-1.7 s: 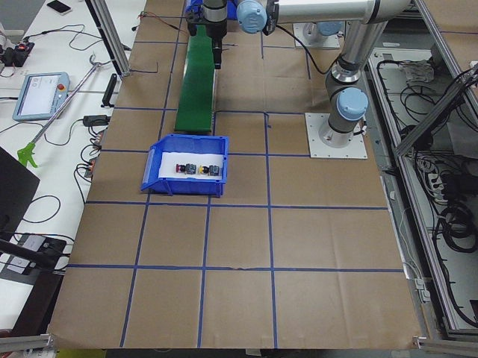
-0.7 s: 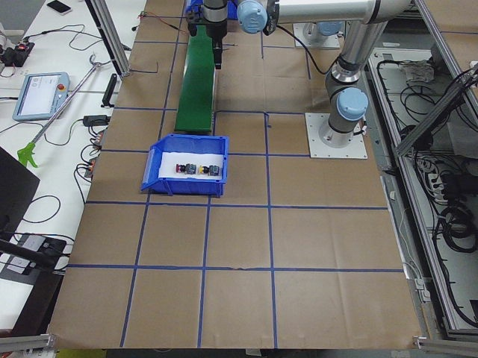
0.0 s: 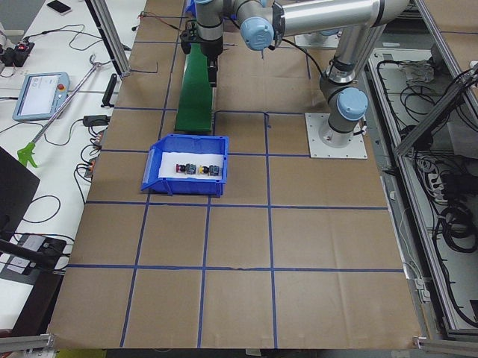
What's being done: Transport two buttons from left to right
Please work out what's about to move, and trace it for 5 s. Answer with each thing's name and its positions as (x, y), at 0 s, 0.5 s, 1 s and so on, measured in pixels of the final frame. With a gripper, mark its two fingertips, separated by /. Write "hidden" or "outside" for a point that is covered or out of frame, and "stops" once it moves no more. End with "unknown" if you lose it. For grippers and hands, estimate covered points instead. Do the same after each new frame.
yellow push button: (209, 170) (209, 170) (209, 170) (209, 170) (209, 170) (209, 170) (209, 170) (208, 168) (204, 155) (198, 136) (195, 121)
robot's left gripper: (214, 87)/(214, 70) (215, 122)/(217, 103) (213, 153)/(215, 133) (204, 163)/(206, 143) (201, 172)/(204, 153) (204, 177)/(207, 159) (205, 178)/(207, 163) (205, 173)/(206, 166) (203, 161)/(203, 154) (197, 145)/(198, 138) (191, 117)/(192, 110)

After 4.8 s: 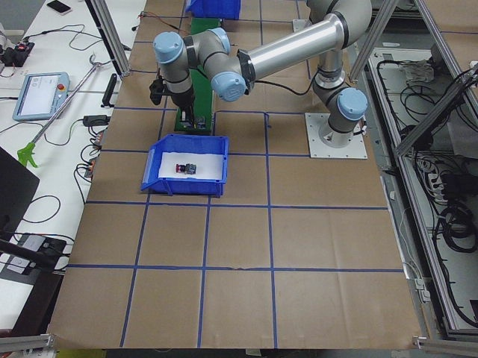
yellow push button: (195, 123) (195, 116) (195, 109) (195, 102) (195, 99) (196, 95) (196, 92) (196, 88) (197, 85) (197, 82) (197, 79)
robot's left gripper: (192, 127)/(192, 120) (194, 99)/(194, 94) (192, 103)/(192, 98) (192, 107)/(192, 100) (188, 100)/(188, 86) (187, 84)/(187, 69) (181, 105)/(183, 88) (184, 141)/(186, 121) (185, 155)/(188, 135) (182, 168)/(185, 149) (189, 174)/(192, 155)

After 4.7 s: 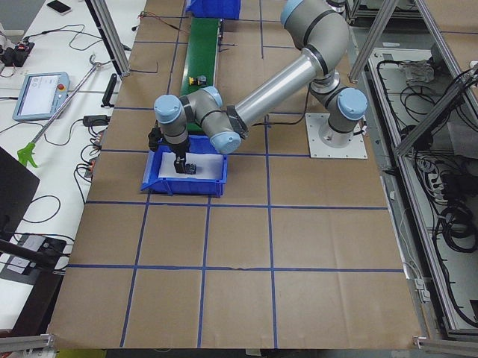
yellow push button: (197, 81) (197, 77) (198, 74) (198, 71) (198, 69) (199, 67) hidden hidden hidden hidden hidden
red push button: (186, 169) (186, 169) (186, 169) (185, 169) (183, 159) (182, 145) (184, 127) (189, 105) (192, 91) (192, 96) (193, 101)
robot's left gripper: (184, 171)/(187, 152) (190, 176)/(193, 157) (189, 179)/(191, 161) (189, 175)/(190, 165) (184, 168)/(185, 160) (187, 152)/(188, 143) (186, 131)/(187, 123) (192, 100)/(192, 93) (196, 98)/(196, 92) (193, 108)/(193, 102) (195, 109)/(195, 103)

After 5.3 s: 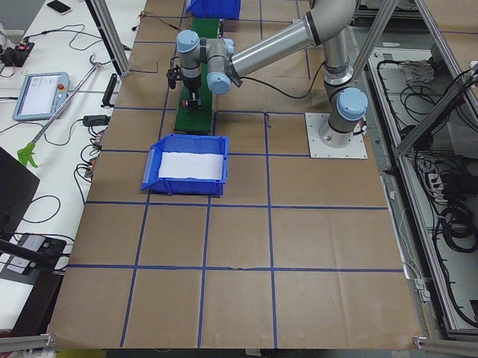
red push button: (193, 104) (193, 101) (193, 98) (194, 95) (194, 91) (195, 88) (195, 85) (196, 81) (196, 78) (196, 75) (197, 72)
robot's left gripper: (196, 109)/(195, 102) (195, 105)/(194, 91) (201, 87)/(199, 71) (209, 70)/(210, 54) (221, 69)/(223, 54) stops
robot's right gripper: outside outside outside (223, 4)/outside (203, 18)/(204, 8) (199, 26)/(200, 16) (200, 34)/(202, 24) (202, 39)/(204, 29) (203, 32)/(204, 28) outside outside

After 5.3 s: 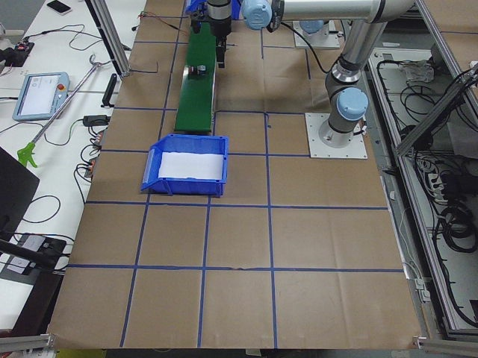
red push button: (197, 70) (198, 67) (198, 64) (198, 61) (199, 58) (199, 55) (200, 52) (200, 49) (200, 46) (200, 43) (201, 40)
robot's right gripper: outside outside (226, 1)/outside (227, 6)/(226, 2) (226, 4)/outside outside outside outside (198, 1)/outside (201, 20)/(204, 10) (204, 35)/(207, 24)

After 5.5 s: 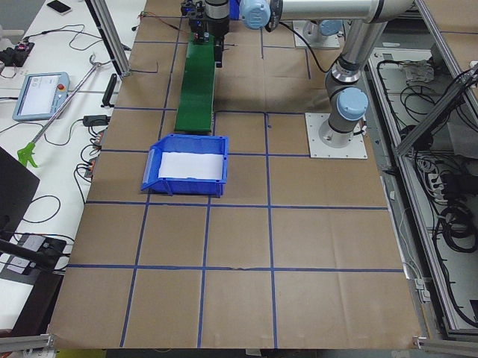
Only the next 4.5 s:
robot's right gripper: (203, 42)/(206, 33) (203, 42)/(206, 34) (205, 23)/(206, 18) outside outside outside outside (211, 3)/outside (209, 0)/outside outside

